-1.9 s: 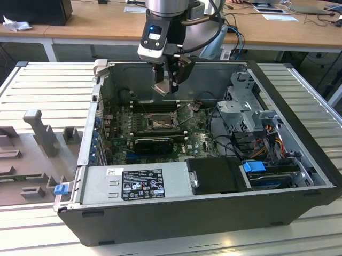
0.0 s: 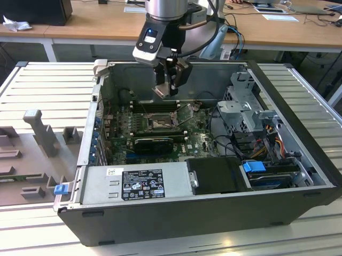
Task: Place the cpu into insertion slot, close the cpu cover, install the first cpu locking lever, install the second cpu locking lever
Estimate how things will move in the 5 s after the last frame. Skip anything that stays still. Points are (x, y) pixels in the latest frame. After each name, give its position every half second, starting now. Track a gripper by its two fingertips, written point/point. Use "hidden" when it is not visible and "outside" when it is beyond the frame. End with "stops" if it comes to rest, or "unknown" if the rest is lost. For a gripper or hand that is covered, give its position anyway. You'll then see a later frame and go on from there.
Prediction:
silver CPU chip: (165, 89) (165, 89) (165, 89) (165, 90) (165, 91) (165, 92) (165, 93) (165, 94) stops
gripper: (172, 95)/(161, 86) (172, 96)/(161, 86) (172, 96)/(161, 86) (172, 96)/(161, 87) (171, 97)/(162, 87) (171, 98)/(163, 88) (171, 99)/(163, 89) (170, 100)/(163, 90) stops

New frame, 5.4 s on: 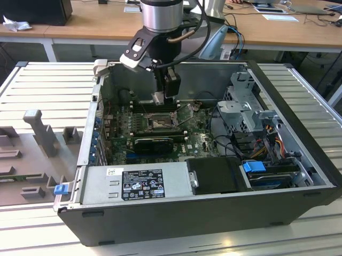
silver CPU chip: (164, 98) (164, 100) (164, 102) (165, 103) (165, 104) (164, 106) (164, 107) (164, 110) (163, 112) (163, 113) (163, 116)
gripper: (168, 104)/(162, 93) (167, 107)/(163, 96) (166, 109)/(164, 98) (166, 110)/(164, 99) (166, 111)/(164, 100) (165, 112)/(164, 101) (165, 115)/(163, 103) (164, 118)/(163, 107) (164, 118)/(163, 107) (164, 120)/(162, 109) (163, 122)/(162, 112)

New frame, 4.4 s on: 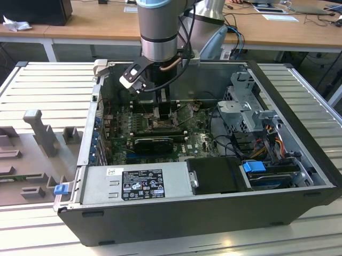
silver CPU chip: (163, 113) (163, 115) (162, 117) (162, 119) stops
gripper: (164, 120)/(162, 109) (163, 122)/(162, 111) (163, 125)/(161, 114) (163, 126)/(161, 115) (162, 127)/(161, 116) (163, 128)/(161, 117) (163, 128)/(161, 117) (163, 128)/(161, 116) (163, 126)/(161, 114) (163, 122)/(162, 117) (162, 118)/(162, 118)

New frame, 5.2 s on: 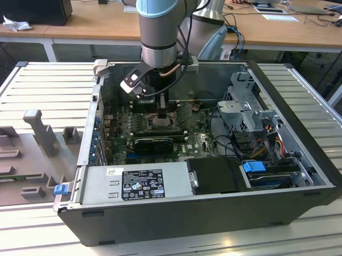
gripper: (162, 118)/(162, 118) (163, 117)/(163, 117) (164, 116)/(164, 116) (164, 116)/(164, 116) (164, 116)/(164, 116) (164, 116)/(164, 116) (166, 116)/(166, 116) (167, 114)/(167, 114) (168, 113)/(168, 113) (170, 110)/(170, 110) (172, 109)/(172, 109)

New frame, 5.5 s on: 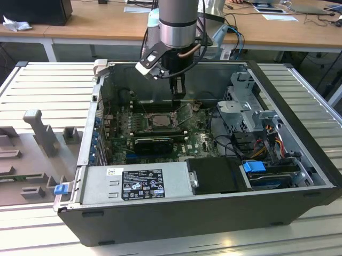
gripper: (176, 106)/(176, 106) (184, 106)/(184, 106) (187, 106)/(187, 106) (190, 106)/(190, 106) (195, 107)/(195, 107) (198, 109)/(198, 109) (198, 111)/(197, 111) (195, 110)/(195, 110) (193, 110)/(193, 109) (191, 110)/(191, 110) (189, 110)/(189, 110)

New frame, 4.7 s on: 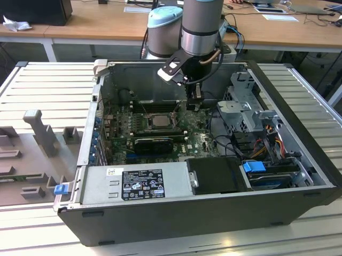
metal CPU socket cover: (180, 112) (179, 112) (178, 111) (177, 111) (177, 111) (177, 111) (176, 111) (176, 111) (175, 111) stops
gripper: (190, 110)/(190, 110) (188, 110)/(188, 110) (187, 110)/(187, 110) (187, 110)/(187, 110) (186, 110)/(186, 110) (186, 110)/(186, 110) (185, 110)/(185, 110) (185, 110)/(185, 110) (184, 110)/(184, 110) stops

